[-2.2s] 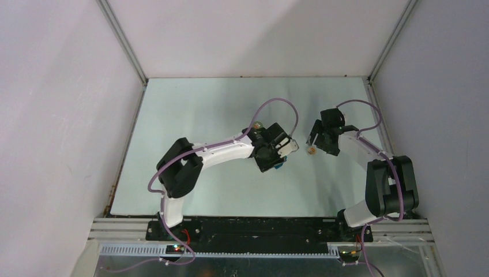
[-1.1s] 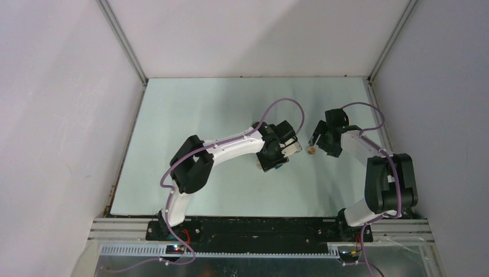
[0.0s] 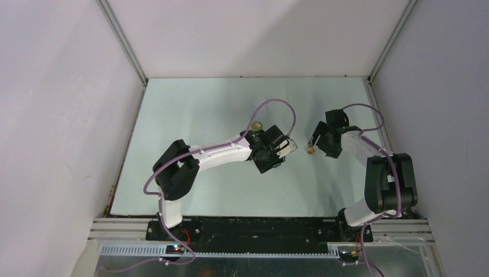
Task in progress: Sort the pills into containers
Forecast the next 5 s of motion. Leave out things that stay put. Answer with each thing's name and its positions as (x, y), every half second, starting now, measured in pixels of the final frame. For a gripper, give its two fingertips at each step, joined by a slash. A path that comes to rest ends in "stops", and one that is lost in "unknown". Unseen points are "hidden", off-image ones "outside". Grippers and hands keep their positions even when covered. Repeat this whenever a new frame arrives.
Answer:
clear pill bottle: hidden hidden (261, 119) (249, 104) (234, 87) (235, 97) (240, 113) (252, 127) (257, 133) stops
orange bottle cap: (311, 151) (311, 151) (311, 151) (311, 151) (311, 151) (311, 151) (307, 142) (290, 117) (276, 121) (272, 128) (271, 131)
robot's left gripper: (261, 160)/(266, 169) (258, 152)/(264, 161) (254, 122)/(263, 130) (241, 88)/(253, 96) (235, 83)/(247, 90) (236, 95)/(247, 103) (240, 110)/(249, 119) (251, 125)/(258, 135) (256, 133)/(261, 144) (256, 134)/(261, 146) (258, 136)/(262, 148)
robot's right gripper: (311, 146)/(326, 154) (309, 146)/(324, 154) (306, 149)/(321, 155) (309, 148)/(320, 152) (307, 152)/(318, 155) (307, 151)/(317, 154) (305, 144)/(313, 147) (284, 112)/(290, 113) (274, 122)/(277, 118) (270, 134)/(273, 130) (268, 134)/(271, 130)

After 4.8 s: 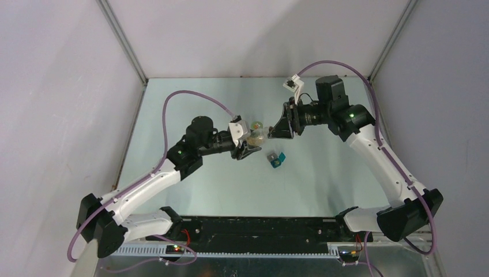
robot's right gripper: (269, 135)/(272, 131) (268, 134)/(272, 130) (267, 136)/(271, 132) (266, 140)/(269, 136) (261, 129)/(267, 130) (255, 116)/(269, 122) (263, 118)/(276, 114) (263, 122)/(275, 115) (263, 123)/(271, 119) (266, 110)/(281, 111) (268, 130)/(276, 117)

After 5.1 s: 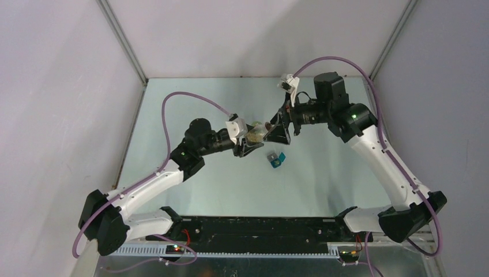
orange bottle cap: (268, 126) (268, 129) (269, 129) (270, 128) (270, 127) (267, 124) (268, 123) (273, 130) (273, 133) stops
robot's right gripper: (264, 137)/(270, 122) (263, 131)/(268, 121) (262, 125)/(270, 119) (269, 114)/(283, 112) (267, 134)/(274, 124) (263, 128)/(268, 125) (258, 117)/(274, 114) (272, 143)/(279, 129) (271, 138)/(275, 128) (264, 125)/(274, 116) (272, 136)/(277, 121)

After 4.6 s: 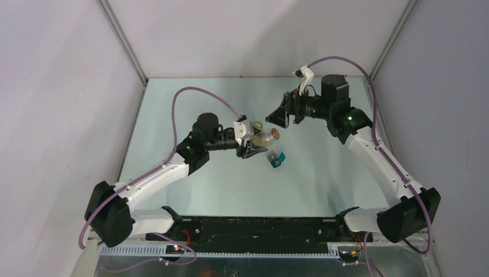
clear pill bottle: (264, 138) (263, 139) (263, 139) (263, 139) (263, 139) (262, 140) (260, 135) (258, 132) (260, 128) (284, 132) (312, 144)
robot's left gripper: (266, 136)/(268, 148) (266, 137)/(268, 149) (264, 133)/(267, 145) (264, 130)/(267, 142) (266, 135)/(269, 148) (267, 139)/(269, 151) (264, 133)/(267, 144) (259, 127)/(265, 138) (259, 125)/(265, 136) (245, 117)/(260, 134) (228, 115)/(248, 123)
robot's right gripper: (266, 118)/(278, 110) (272, 138)/(277, 123) (267, 129)/(271, 124) (259, 112)/(273, 113) (273, 137)/(280, 121) (270, 139)/(273, 130) (262, 127)/(267, 122) (256, 119)/(273, 115) (254, 126)/(262, 123) (293, 113)/(304, 115) (312, 141)/(322, 143)

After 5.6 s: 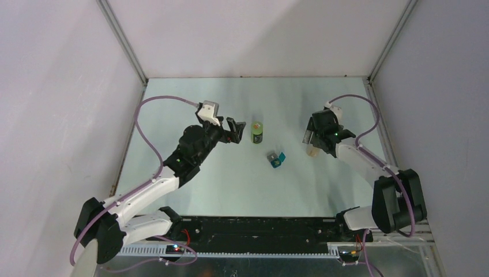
teal and grey pill box: (277, 160) (277, 160) (277, 160) (276, 160) (274, 160) (271, 146) (266, 137) (262, 134) (261, 131) (262, 127) (263, 124)
robot's left gripper: (224, 117)/(244, 122) (225, 121)/(245, 125) (227, 122)/(246, 125) (227, 123)/(246, 125) (227, 123)/(246, 126) (229, 122)/(246, 123) (244, 120)/(256, 118) (256, 130)/(262, 127) (260, 127)/(261, 125) (261, 126)/(262, 124) (262, 120)/(263, 118)
robot's right gripper: (309, 139)/(326, 144) (284, 142)/(298, 141) (277, 158)/(285, 156) (280, 157)/(282, 157) (281, 157)/(281, 157) (278, 144)/(278, 144) (276, 133)/(276, 133) (271, 132)/(271, 132) (269, 129)/(269, 129) (267, 126)/(273, 128) (282, 112)/(289, 116)

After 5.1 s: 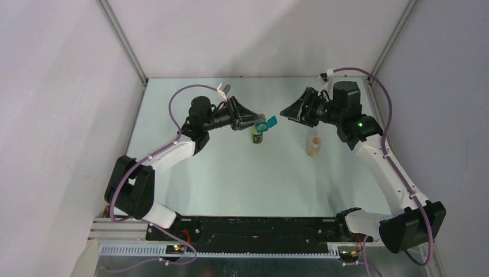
teal and grey pill box: (264, 123) (262, 122) (260, 122) (260, 121) (260, 121) (258, 121) (259, 143) (261, 165) (261, 180) stops
robot's left gripper: (262, 120)/(263, 118) (262, 119)/(263, 117) (262, 118)/(263, 116) (262, 117)/(262, 115) (261, 117)/(262, 115) (259, 117)/(260, 115) (257, 144)/(259, 143) (261, 178)/(264, 177) (260, 171)/(272, 167) (234, 168)/(250, 163) (215, 166)/(232, 161)
robot's right gripper: (281, 113)/(288, 116) (267, 121)/(275, 125) (261, 124)/(264, 127) (257, 123)/(260, 127) (257, 124)/(259, 127) (259, 124)/(262, 128) (266, 136)/(276, 139) (281, 172)/(293, 174) (280, 172)/(294, 174) (273, 173)/(288, 174) (256, 168)/(272, 170)

